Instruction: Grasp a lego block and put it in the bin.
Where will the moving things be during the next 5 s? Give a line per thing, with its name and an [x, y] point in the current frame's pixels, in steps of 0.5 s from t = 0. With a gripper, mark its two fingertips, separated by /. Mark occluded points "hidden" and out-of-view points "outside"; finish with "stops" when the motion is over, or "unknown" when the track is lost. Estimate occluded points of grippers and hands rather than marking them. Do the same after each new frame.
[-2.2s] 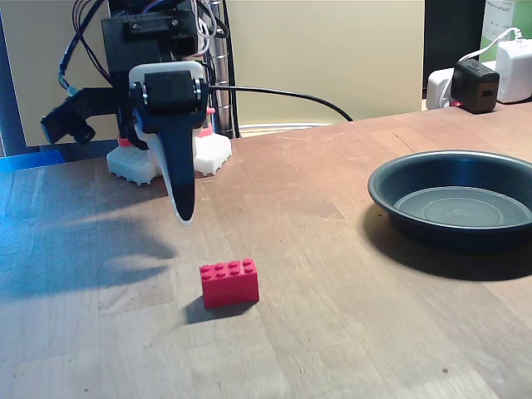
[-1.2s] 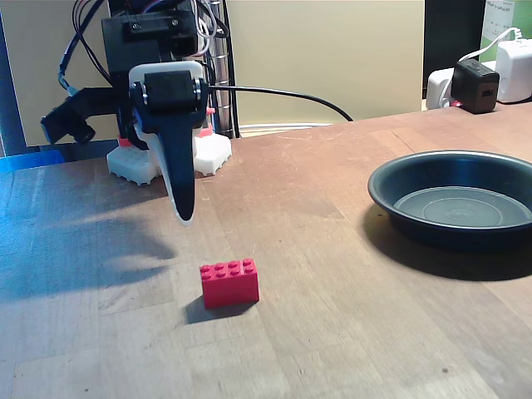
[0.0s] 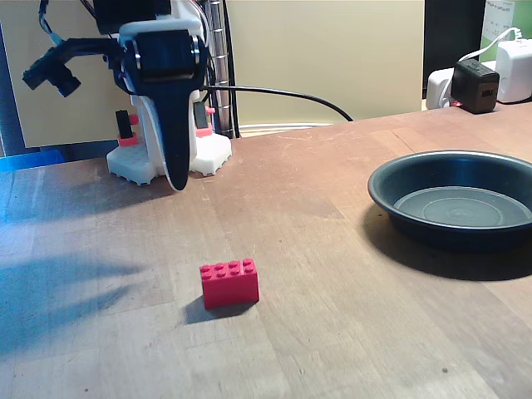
red lego block: [229, 284] [229, 284] [229, 284] [229, 284] [229, 284] [224, 273] [254, 236] [308, 186] [362, 136] [425, 131] [462, 162]
black and white gripper: [179, 188]/[176, 190] [223, 204]/[214, 197] [253, 242]/[229, 224] [239, 273]/[217, 247] [238, 290]/[218, 262] [234, 289]/[216, 268] [263, 252]/[247, 238] [317, 201]/[302, 189] [371, 149]/[356, 139] [436, 144]/[420, 133] [473, 178]/[454, 164]

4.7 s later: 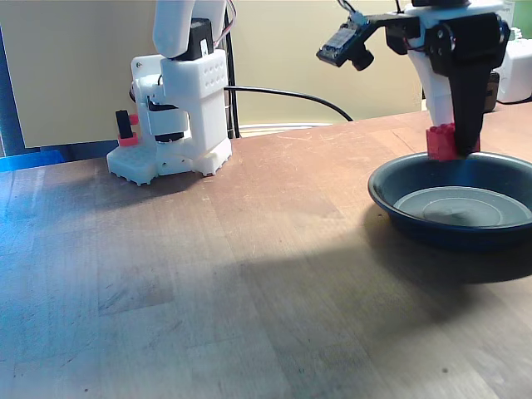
red lego block: [453, 140] [467, 177] [471, 190] [474, 203] [476, 208] stops
black and white gripper: [465, 155]/[447, 142] [478, 193]/[459, 179] [473, 194]/[456, 181] [469, 194]/[453, 183] [461, 176]/[451, 173] [369, 133]/[356, 132] [270, 133]/[258, 135] [212, 189]/[204, 191] [192, 223]/[186, 224] [185, 239]/[180, 241] [183, 240]/[181, 244]

